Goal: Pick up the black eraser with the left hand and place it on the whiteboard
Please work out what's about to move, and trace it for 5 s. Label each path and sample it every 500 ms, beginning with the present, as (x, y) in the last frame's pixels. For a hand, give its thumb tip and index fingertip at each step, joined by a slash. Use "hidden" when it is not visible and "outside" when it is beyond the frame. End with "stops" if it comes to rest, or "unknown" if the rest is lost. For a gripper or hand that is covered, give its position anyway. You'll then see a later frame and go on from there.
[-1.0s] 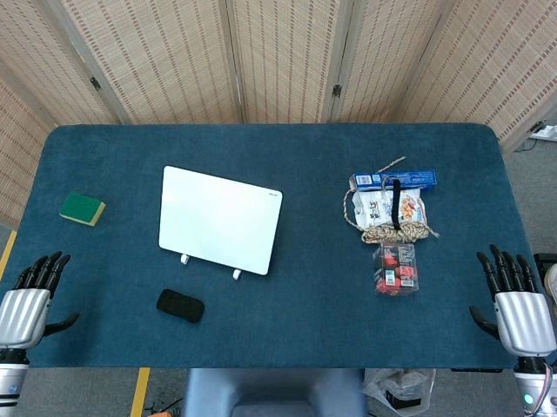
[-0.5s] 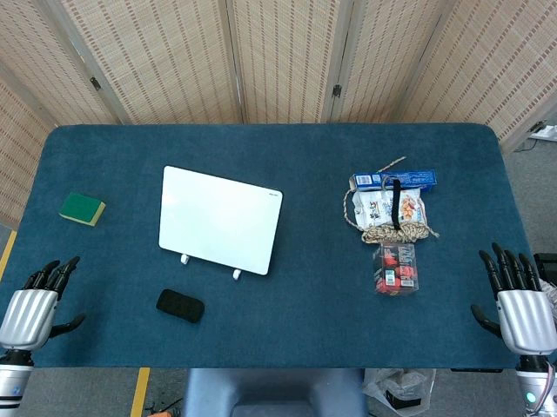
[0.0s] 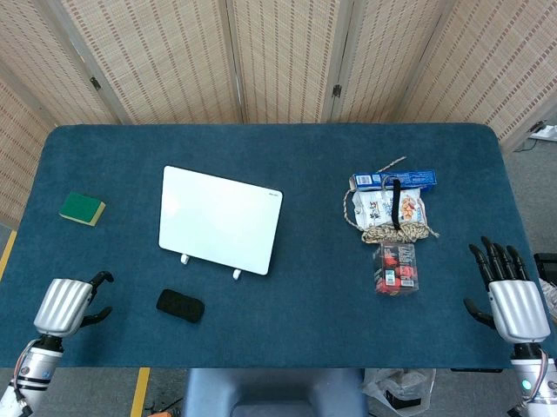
black eraser: (180, 306) (180, 306) (180, 306) (180, 306) (178, 304) (174, 283) (172, 224) (193, 209) (209, 212) (211, 208) (211, 208)
left robot hand: (111, 308)/(112, 280) (150, 322)/(162, 283) (168, 327)/(181, 290) (175, 324)/(189, 290) (173, 317)/(183, 290) (171, 297)/(178, 271) (176, 236)/(172, 215) (197, 222)/(192, 197) (211, 224)/(210, 198) (212, 222)/(213, 191) (208, 233)/(210, 197)
right robot hand: (465, 299)/(471, 245) (466, 301)/(472, 246) (466, 301)/(472, 246) (465, 301)/(471, 247) (467, 301)/(473, 247) (466, 301)/(472, 247) (473, 301)/(480, 246) (476, 301)/(486, 246) stops

